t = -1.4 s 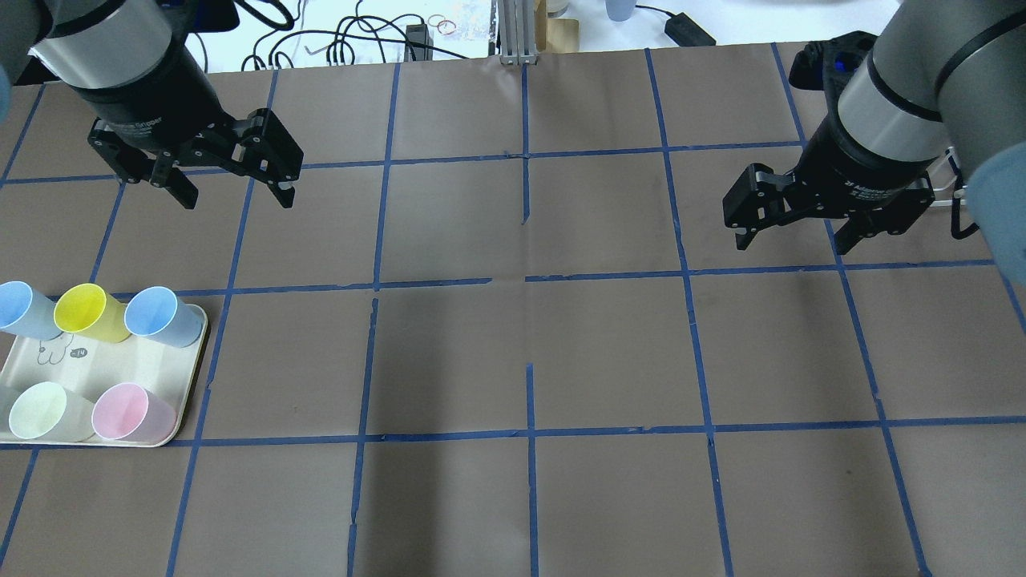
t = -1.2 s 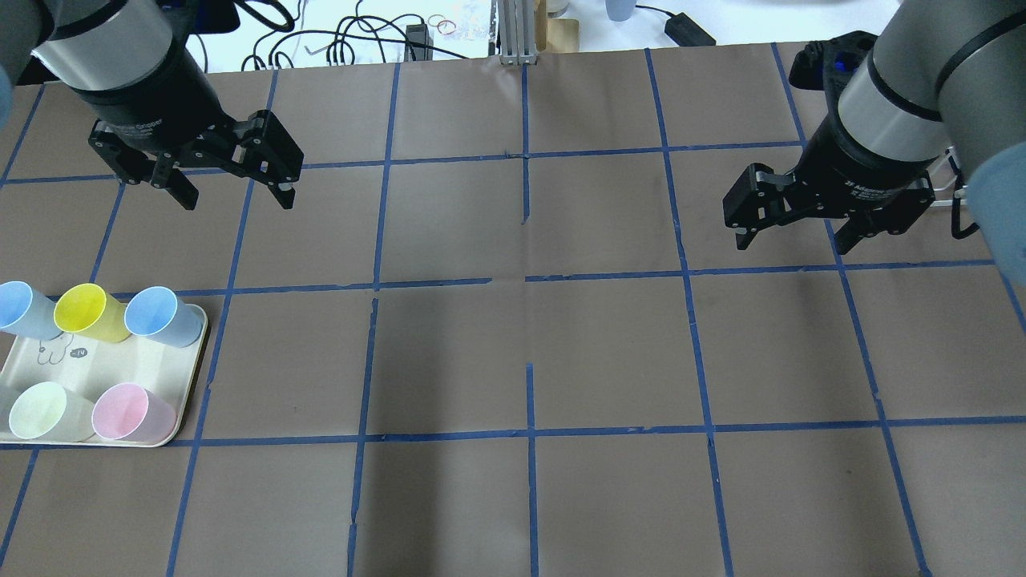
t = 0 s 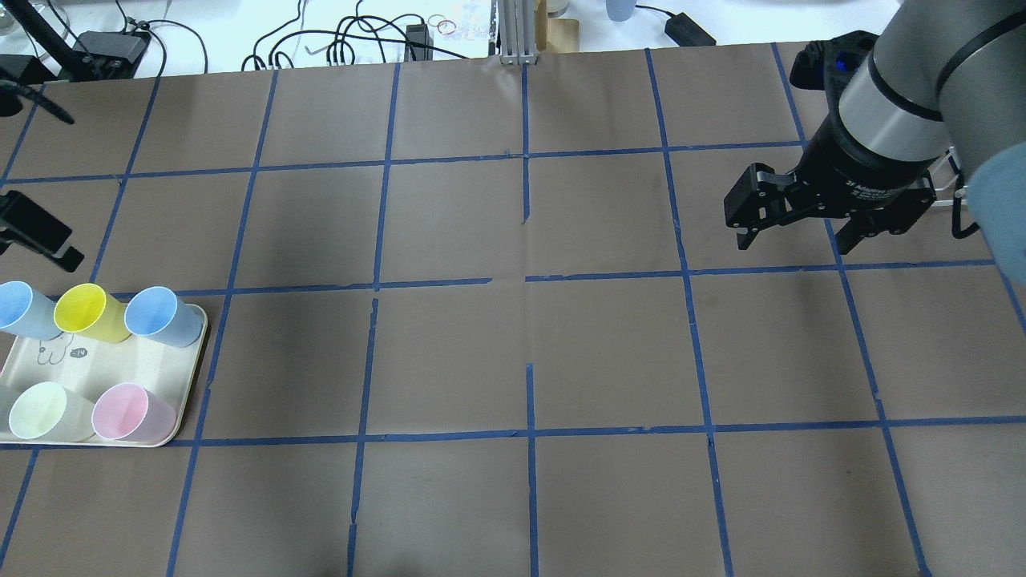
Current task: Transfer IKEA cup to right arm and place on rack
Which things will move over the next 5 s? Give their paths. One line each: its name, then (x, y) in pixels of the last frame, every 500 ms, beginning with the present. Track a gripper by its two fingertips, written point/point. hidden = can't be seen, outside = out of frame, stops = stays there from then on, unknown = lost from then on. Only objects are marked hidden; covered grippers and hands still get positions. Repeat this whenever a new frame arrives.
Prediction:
robot's left gripper: (6, 247)/(71, 263) outside outside outside outside outside outside outside outside outside outside
robot's right gripper: (744, 245)/(834, 250) (743, 245)/(833, 250) (743, 245)/(833, 251) (743, 245)/(835, 251) (726, 242)/(815, 250) (613, 208)/(684, 238) (554, 141)/(603, 202) (560, 108)/(580, 195) (563, 87)/(566, 175) (565, 88)/(567, 170) (585, 58)/(576, 149)

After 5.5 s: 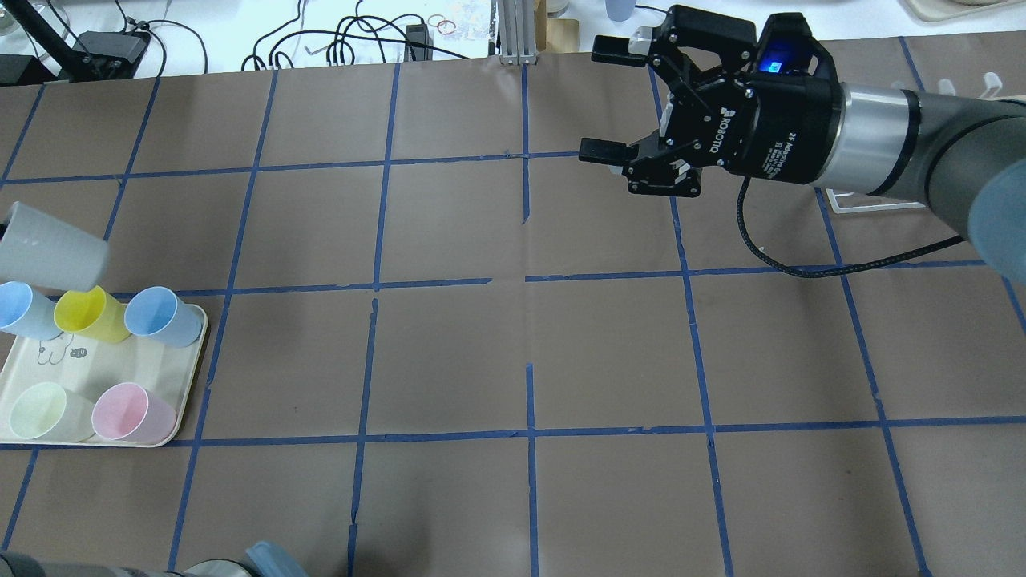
white plastic cup: (50, 250) (215, 160) (363, 93) (433, 110) (480, 130) (498, 131) (515, 131) (519, 131) (521, 131) (517, 130) (516, 122)
robot's left gripper: (22, 242)/(22, 242) (200, 172)/(199, 171) (365, 119)/(364, 117) (416, 137)/(416, 135) (458, 162)/(457, 160) (488, 164)/(488, 162) stops
robot's right gripper: (587, 57)/(577, 148) (587, 58)/(577, 149) (586, 60)/(576, 151) (588, 53)/(576, 148) (580, 51)/(568, 151) (556, 69)/(548, 171) (553, 77)/(545, 181) (551, 85)/(544, 187) (549, 68)/(542, 177) (545, 72)/(539, 171) (543, 78)/(538, 159)

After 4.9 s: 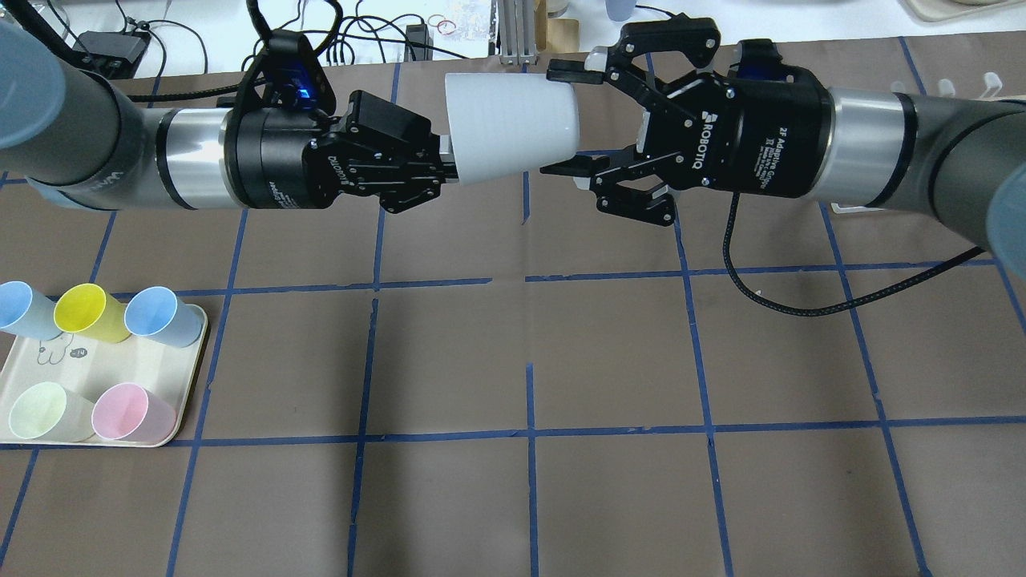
white plastic cup: (511, 125) (543, 103) (620, 92) (727, 152) (838, 202) (916, 196) (925, 168) (935, 141) stops
robot's left gripper: (495, 164)/(494, 162) (494, 175)/(492, 151) (477, 190)/(468, 126) (458, 196)/(448, 132) (436, 229)/(444, 169) (379, 265)/(418, 230) (308, 220)/(371, 218) (278, 167)/(359, 170) (256, 155)/(341, 154) (242, 164)/(326, 157) (216, 179)/(299, 172)
robot's right gripper: (542, 79)/(537, 161) (571, 60)/(562, 141) (646, 48)/(634, 125) (740, 102)/(752, 163) (832, 174)/(875, 195) (923, 172)/(975, 162) (932, 140)/(979, 123) (927, 127)/(971, 111) stops

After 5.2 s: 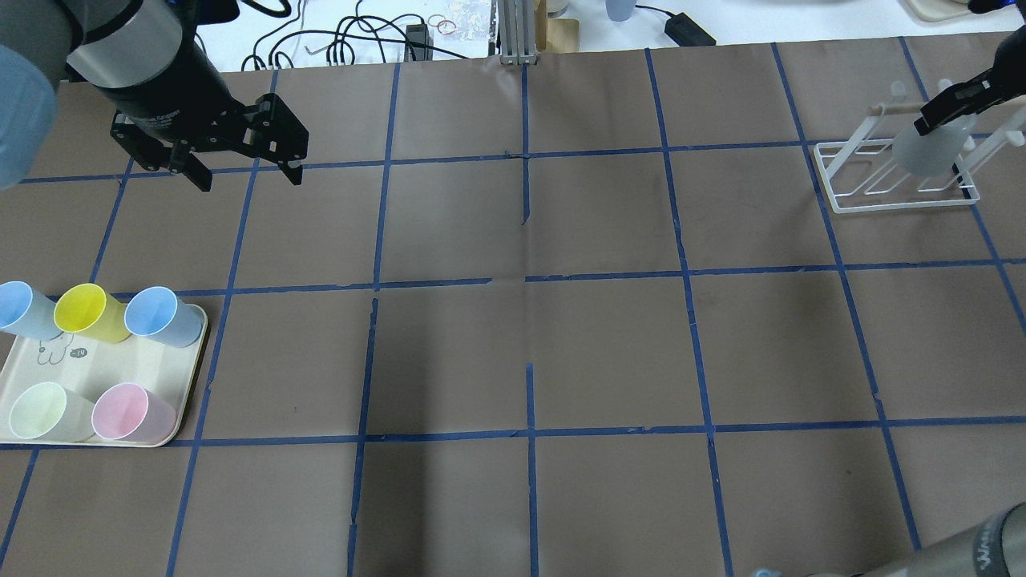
white plastic cup: (931, 143) (925, 153) (919, 162) (914, 168) (908, 171) (904, 173) (906, 175) (906, 175) (906, 175) hidden hidden
robot's right gripper: (926, 130)/(968, 115) (920, 140)/(960, 127) (913, 149)/(952, 137) (907, 156)/(945, 145) (905, 159)/(945, 147) (907, 161)/(964, 147) (939, 170)/(1012, 166) (896, 185)/(984, 189) (797, 201)/(890, 202) (748, 264)/(842, 264) (739, 258)/(831, 263)

